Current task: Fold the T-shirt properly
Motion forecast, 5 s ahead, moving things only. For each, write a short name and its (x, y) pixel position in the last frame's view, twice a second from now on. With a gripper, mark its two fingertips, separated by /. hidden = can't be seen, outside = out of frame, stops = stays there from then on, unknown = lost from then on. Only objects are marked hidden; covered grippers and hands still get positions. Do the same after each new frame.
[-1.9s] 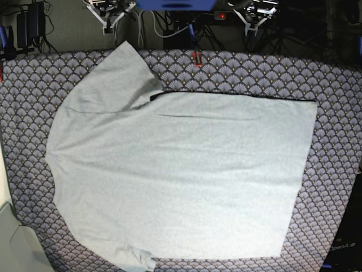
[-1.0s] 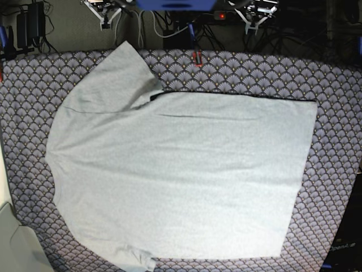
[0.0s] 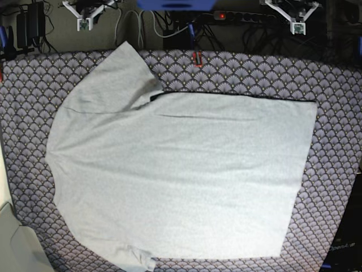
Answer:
robot's left gripper: (284, 21)/(283, 21) (297, 60)/(297, 60) (327, 71)/(317, 74) (325, 81)/(314, 83) (325, 82)/(314, 84) (328, 79)/(318, 82) (326, 80)/(316, 82) stops
robot's right gripper: (97, 22)/(96, 22) (86, 71)/(85, 71) (90, 82)/(83, 81) (88, 78)/(83, 77) (94, 76)/(89, 75) (107, 79)/(102, 78) (95, 75)/(90, 74) (97, 71)/(92, 70) (99, 78)/(95, 77) (103, 72)/(99, 71) (102, 67)/(98, 66)

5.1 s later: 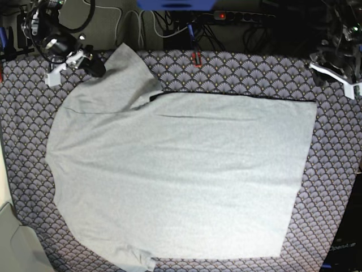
light grey T-shirt: (173, 167) (173, 167) (173, 167) (173, 167) (173, 167) (173, 167) (173, 167) (173, 173) (173, 183) (173, 193) (174, 202)
robot's left gripper: (326, 81)/(316, 84) (325, 81)/(315, 84) (323, 108)/(315, 112) (316, 104)/(309, 109) (320, 103)/(314, 109) (317, 105)/(311, 112) (306, 110)/(305, 110) (313, 114)/(312, 115) (308, 152)/(308, 152) (300, 183)/(299, 183) (307, 188)/(306, 188)
robot's right gripper: (104, 71)/(100, 69) (105, 75)/(104, 74) (104, 73)/(103, 73) (103, 73)/(102, 73) (103, 73)/(102, 73) (103, 73)/(102, 73) (101, 73)/(100, 73) (78, 88)/(78, 88) (77, 134)/(76, 134) (76, 174)/(75, 174) (86, 191)/(85, 191)

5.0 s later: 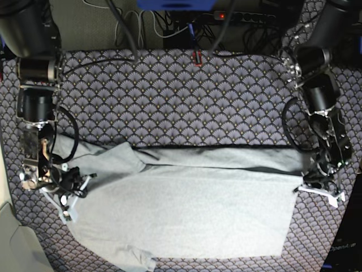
robot's left gripper: (307, 188)/(306, 188) (305, 200)/(304, 200) (295, 209)/(294, 209) (299, 207)/(298, 207) (320, 193)/(294, 204) (313, 167)/(287, 179) (311, 159)/(287, 173) (305, 164)/(281, 178) (304, 168)/(281, 183) (304, 167)/(282, 182) (301, 168)/(287, 177)
robot's right gripper: (86, 191)/(85, 191) (79, 209)/(78, 209) (77, 211)/(76, 212) (83, 214)/(83, 214) (82, 212)/(71, 214) (67, 173)/(55, 176) (68, 166)/(56, 169) (68, 166)/(56, 168) (67, 165)/(55, 168) stops

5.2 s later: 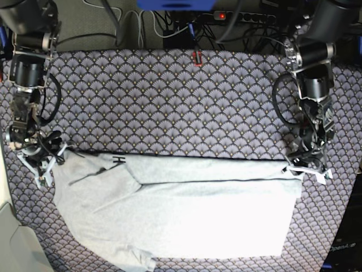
light grey T-shirt: (170, 206) (170, 206) (170, 206) (170, 206) (172, 201) (174, 193) (176, 178) (178, 162) (179, 148) (178, 140) (178, 137)
robot's left gripper: (297, 168)/(290, 173) (293, 169)/(293, 169) (293, 169)/(293, 169) (295, 168)/(294, 169) (298, 163)/(297, 163) (302, 149)/(301, 150) (309, 134)/(308, 134) (312, 118)/(311, 118) (320, 108)/(319, 109) (319, 94)/(318, 95) (319, 92)/(318, 92)
robot's right gripper: (63, 161)/(52, 164) (58, 161)/(47, 162) (61, 157)/(50, 157) (60, 152)/(54, 153) (58, 147)/(56, 147) (58, 129)/(57, 129) (54, 118)/(53, 119) (56, 95)/(55, 95) (53, 78)/(52, 79) (49, 66)/(48, 67) (50, 64)/(48, 64)

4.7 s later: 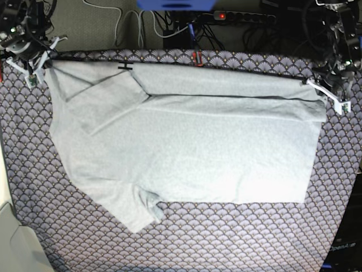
robot's left gripper: (319, 93)/(318, 93) (323, 90)/(310, 91) (350, 91)/(326, 97) (352, 157)/(327, 166) (321, 180)/(296, 187) (322, 177)/(299, 188) (321, 178)/(298, 190) (321, 173)/(298, 184) (322, 177)/(299, 188) (315, 180)/(290, 187) (321, 182)/(297, 190)
robot's right gripper: (50, 64)/(49, 65) (53, 61)/(44, 65) (28, 76)/(16, 79) (27, 153)/(14, 157) (63, 186)/(52, 188) (66, 187)/(55, 187) (75, 183)/(64, 184) (81, 178)/(70, 178) (75, 177)/(74, 177) stops

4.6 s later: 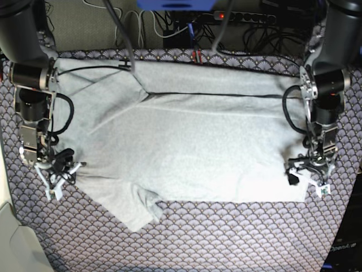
light grey T-shirt: (178, 137) (178, 137) (178, 137) (178, 137) (178, 137) (178, 136) (181, 126) (182, 118) (181, 110) (179, 105) (180, 103)
robot's left gripper: (317, 176)/(293, 183) (319, 182)/(295, 188) (314, 177)/(290, 182) (301, 178)/(293, 180) (299, 179)/(298, 179) (302, 189)/(301, 189) (312, 169)/(311, 169) (314, 146)/(313, 146) (324, 143)/(323, 143) (324, 138)/(323, 138) (327, 132)/(326, 132)
robot's right gripper: (75, 176)/(74, 176) (75, 176)/(74, 176) (75, 176)/(74, 176) (75, 176)/(74, 176) (75, 177)/(74, 177) (71, 178)/(70, 178) (68, 157)/(66, 158) (72, 128)/(71, 128) (67, 114)/(65, 115) (67, 98)/(66, 99) (65, 96)/(63, 96)

